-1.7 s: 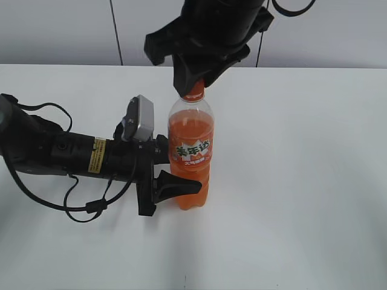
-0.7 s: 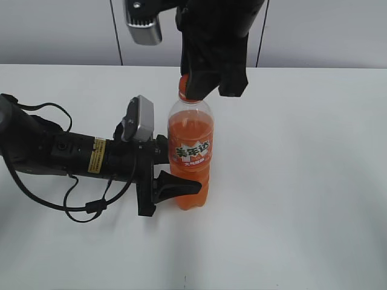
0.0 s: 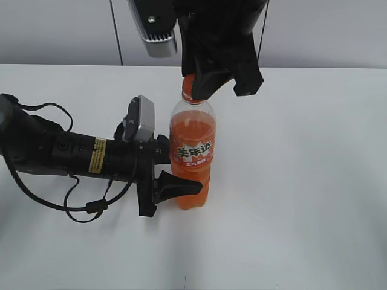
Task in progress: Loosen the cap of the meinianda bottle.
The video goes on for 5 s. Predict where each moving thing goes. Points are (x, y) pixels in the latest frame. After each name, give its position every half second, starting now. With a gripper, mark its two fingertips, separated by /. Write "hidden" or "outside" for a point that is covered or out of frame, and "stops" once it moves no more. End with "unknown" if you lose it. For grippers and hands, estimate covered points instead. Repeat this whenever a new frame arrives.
orange bottle cap: (195, 84) (193, 84) (192, 84) (192, 84) (192, 84) (192, 84) (192, 85) (192, 84) (192, 77) (187, 38) hidden
robot's right gripper: (200, 93)/(191, 75) (201, 94)/(191, 75) (200, 96)/(185, 65) (169, 59)/(197, 43) (179, 77)/(213, 70) (177, 87)/(209, 79) (183, 90)/(201, 85) (190, 96)/(195, 80) (197, 94)/(191, 76) (190, 55)/(186, 35) (205, 13)/outside

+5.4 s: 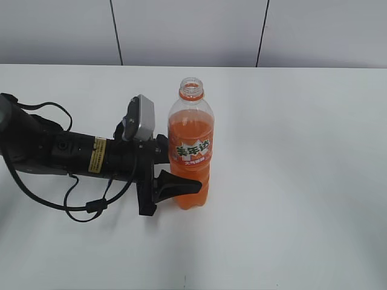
orange bottle cap: hidden hidden (384, 83) (353, 132) (337, 147) (331, 152) (325, 155) stops
robot's right gripper: outside outside (374, 81)/outside (345, 137)/(360, 138) (327, 148)/(341, 148) (324, 155)/(337, 155) (315, 156)/(346, 157) (326, 127)/(358, 129) (357, 115)/outside outside outside

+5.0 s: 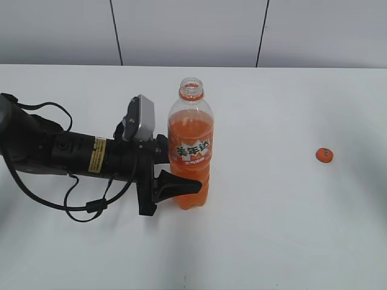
robot's left gripper: (196, 165)/(199, 186) (197, 167)/(199, 189) (191, 174)/(191, 201) (151, 150)/(151, 175) (88, 105)/(100, 123) (26, 62)/(49, 76) outside outside outside outside outside

